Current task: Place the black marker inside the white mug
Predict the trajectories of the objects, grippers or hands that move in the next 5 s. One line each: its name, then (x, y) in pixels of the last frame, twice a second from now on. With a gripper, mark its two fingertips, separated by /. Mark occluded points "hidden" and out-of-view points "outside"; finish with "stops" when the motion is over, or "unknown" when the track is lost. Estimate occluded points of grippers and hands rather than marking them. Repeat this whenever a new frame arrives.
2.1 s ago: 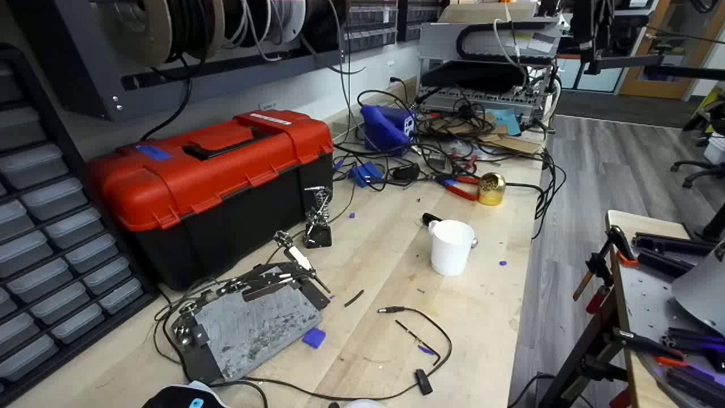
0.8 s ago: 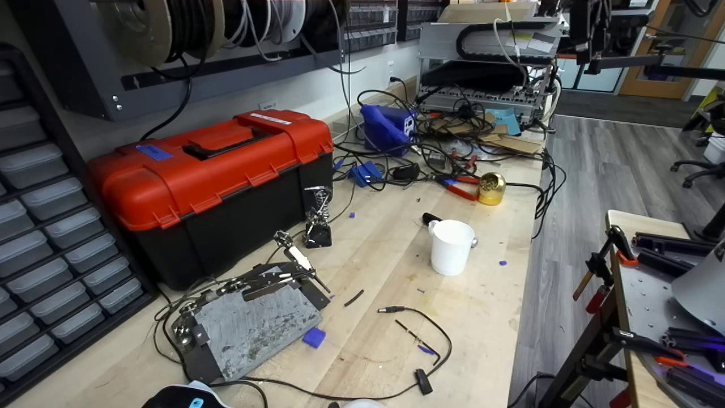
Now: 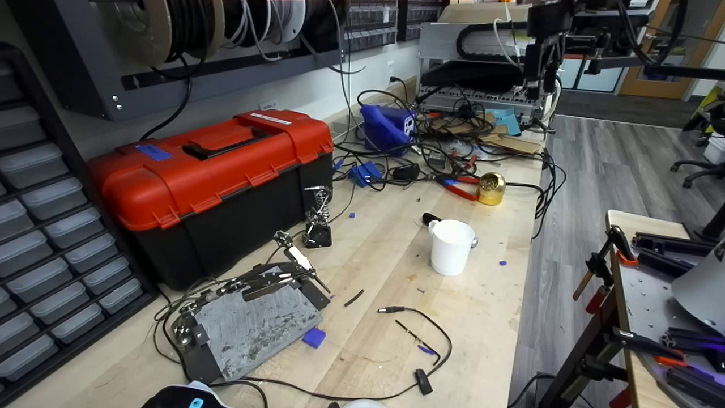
gripper: (547, 89)/(533, 99) (530, 104)/(512, 114) (513, 121)/(489, 130) (493, 142)/(468, 151) (480, 156)/(455, 166) (479, 158)/(455, 169) (476, 166)/(452, 177) (470, 176)/(446, 187) (462, 187)/(441, 200) (453, 196)/(433, 210) (449, 207)/(429, 221)

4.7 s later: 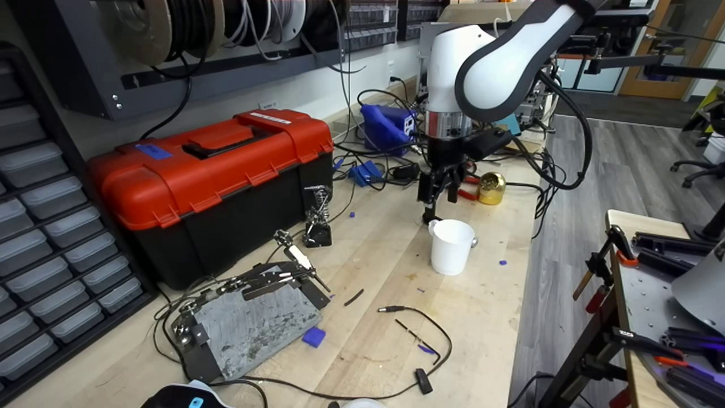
black-capped marker with gray barrel: (450, 229) (450, 229) (449, 229) (447, 228) (435, 210) (424, 191) (415, 174) (411, 157) (414, 149) (419, 151) (422, 157)
gripper: (451, 201)/(431, 215) (447, 211)/(429, 224) (440, 221)/(432, 227) (437, 222)/(432, 226) (419, 204)/(414, 207) (413, 182)/(408, 185) (404, 169)/(398, 172) (399, 148)/(393, 151) (401, 138)/(395, 141) (409, 141)/(403, 144) (413, 145)/(407, 148)

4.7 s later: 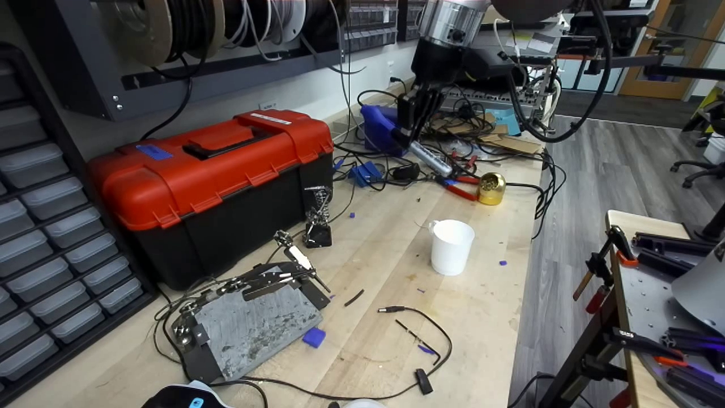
black-capped marker with gray barrel: (421, 153) (422, 161) (423, 169) (426, 170) (435, 171) (442, 174) (443, 172) (443, 176) (443, 180) (442, 184) (441, 187)
gripper: (410, 142)/(404, 145) (415, 148)/(409, 150) (414, 158)/(408, 160) (415, 158)/(409, 160) (424, 158)/(419, 160) (432, 162)/(428, 165) (433, 159)/(429, 162) (433, 163)/(430, 165) (432, 167)/(429, 169) (433, 172)/(431, 174) (432, 175)/(430, 178)

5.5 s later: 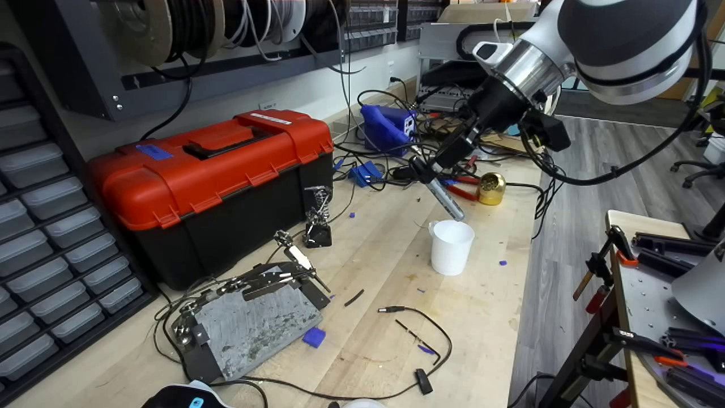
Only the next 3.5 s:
black-capped marker with gray barrel: (437, 189) (433, 184) (432, 182) (430, 178) (428, 183) (429, 196) (437, 224) (439, 232)
gripper: (426, 176)/(425, 179) (422, 170)/(421, 174) (426, 172)/(426, 176) (421, 162)/(421, 165) (419, 169)/(420, 171) (419, 181)/(420, 183) (420, 193)/(422, 197) (420, 193)/(423, 197)

